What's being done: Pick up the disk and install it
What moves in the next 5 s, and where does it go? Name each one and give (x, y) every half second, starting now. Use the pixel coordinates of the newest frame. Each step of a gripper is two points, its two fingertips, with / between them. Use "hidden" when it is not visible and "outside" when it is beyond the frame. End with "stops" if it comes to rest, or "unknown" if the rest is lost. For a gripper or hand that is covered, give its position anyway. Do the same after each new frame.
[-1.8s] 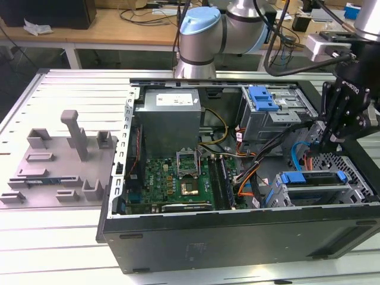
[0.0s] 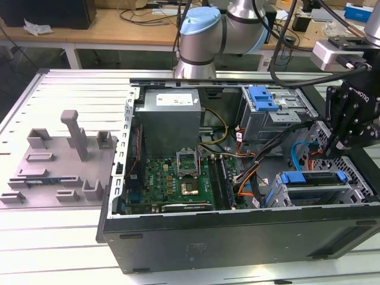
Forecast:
gripper: (331, 152)/(333, 155) (331, 152)/(333, 155) (332, 153)/(335, 156) (328, 154)/(331, 157) (326, 154)/(328, 156) (326, 154)/(328, 156) (329, 155)/(331, 158) (330, 157)/(332, 160) (332, 160)/(334, 163) stops

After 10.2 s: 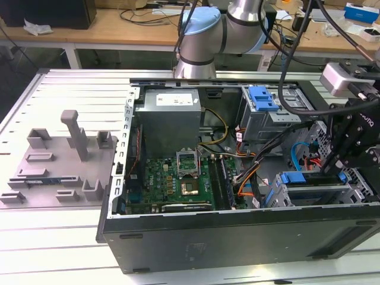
gripper: (329, 168)/(331, 171) (329, 169)/(330, 172) (327, 171)/(329, 174) (326, 168)/(331, 176) (331, 161)/(337, 170) (338, 152)/(344, 162) (338, 152)/(345, 162) (338, 152)/(345, 162) (338, 152)/(345, 161) (330, 141)/(336, 150) (320, 139)/(325, 147)

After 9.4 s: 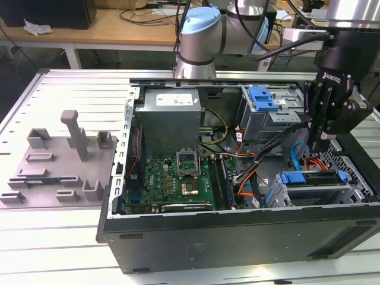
gripper: (313, 144)/(319, 150) (314, 146)/(318, 150) (315, 147)/(317, 149) (315, 147)/(317, 149) (315, 147)/(317, 149) (316, 149)/(318, 151) (319, 152)/(321, 155) (318, 152)/(319, 155) (318, 154)/(319, 157) (318, 156)/(320, 159) (320, 161)/(322, 164)

